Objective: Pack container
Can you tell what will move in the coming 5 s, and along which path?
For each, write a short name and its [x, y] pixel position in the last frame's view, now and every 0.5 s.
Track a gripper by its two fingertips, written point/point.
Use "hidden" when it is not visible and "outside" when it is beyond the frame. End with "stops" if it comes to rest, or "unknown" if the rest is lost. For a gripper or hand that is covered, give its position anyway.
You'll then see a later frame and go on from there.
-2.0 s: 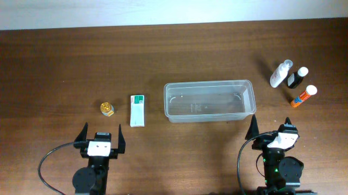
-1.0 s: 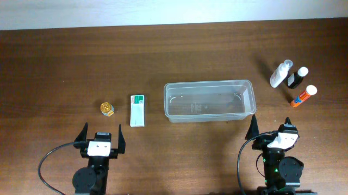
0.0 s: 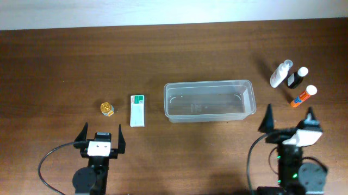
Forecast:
white spray bottle: [281, 74] [281, 74] [281, 74] [281, 74] [281, 74] [281, 74] [281, 74] [281, 74] [281, 74] [282, 72] [283, 61]
robot's right gripper: [270, 104]/[304, 108] [281, 72]/[316, 74] [269, 56]/[297, 57] [281, 58]/[308, 62] [277, 63]/[303, 65] [271, 63]/[296, 63] [269, 65]/[294, 65] [271, 65]/[294, 65] [276, 65]/[290, 65] [281, 66]/[285, 66] [284, 49]/[287, 49]

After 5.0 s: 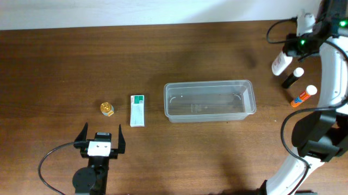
white spray bottle: [283, 61] [264, 70] [248, 79] [245, 84] [242, 90] [239, 95] stops
robot's right gripper: [284, 49]/[287, 49] [272, 53]/[275, 53] [242, 77]/[246, 76] [237, 79]/[241, 80] [241, 81]/[244, 81] [238, 85]/[241, 85] [237, 87]/[240, 87] [234, 88]/[246, 88] [275, 44]/[305, 51] [283, 54]/[307, 67] [286, 60]/[308, 74]

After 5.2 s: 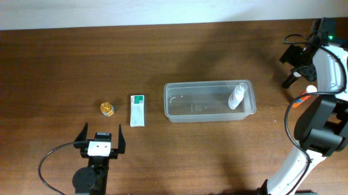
robot's right gripper: [285, 62]/[305, 75] [285, 62]/[302, 74] [283, 66]/[297, 76] [287, 69]/[293, 74] [290, 63]/[297, 68] [296, 67]/[303, 72] [294, 64]/[301, 69] [291, 63]/[298, 69] [290, 64]/[298, 70] [294, 65]/[302, 71] [295, 64]/[304, 70]

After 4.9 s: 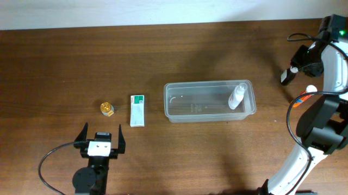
dark bottle with white cap: [289, 76] [289, 75] [289, 75] [289, 75] [291, 73] [294, 68] [301, 60] [284, 69] [238, 87] [225, 94] [221, 100]
robot's right gripper: [294, 66]/[303, 72] [292, 63]/[303, 69] [287, 67]/[299, 70] [288, 70]/[296, 71] [289, 69]/[293, 70] [294, 63]/[297, 64] [304, 52]/[308, 53] [284, 67]/[288, 67] [238, 80]/[242, 80] [225, 89]/[229, 89] [222, 94]/[226, 94]

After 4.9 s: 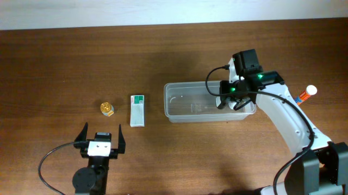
orange tube with white cap: [303, 96] [303, 96] [303, 96] [303, 96] [303, 96] [304, 97] [304, 97] [301, 101] [305, 93] [250, 82] [223, 87]
robot's right gripper: [223, 94]/[227, 94] [221, 96]/[226, 96] [216, 94]/[226, 94] [232, 70]/[249, 70] [308, 78]/[329, 88] [307, 84]/[325, 95] [301, 89]/[313, 95] [303, 92]/[307, 94] [308, 80]/[312, 82] [249, 73]/[254, 73] [208, 79]/[212, 78]

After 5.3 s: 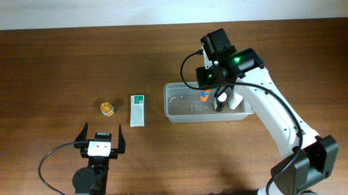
robot's left gripper: [88, 124]/[118, 125] [88, 124]/[118, 125] [88, 124]/[118, 125] [88, 124]/[118, 125] [88, 124]/[118, 125] [88, 124]/[118, 125] [87, 122]/[118, 124] [92, 111]/[123, 119] [102, 86]/[130, 89] [116, 105]/[140, 101] [124, 111]/[148, 110]
robot's right gripper: [204, 81]/[208, 80] [205, 88]/[209, 87] [205, 85]/[210, 84] [204, 85]/[213, 83] [224, 52]/[253, 52] [305, 66]/[331, 82] [306, 81]/[329, 98] stops

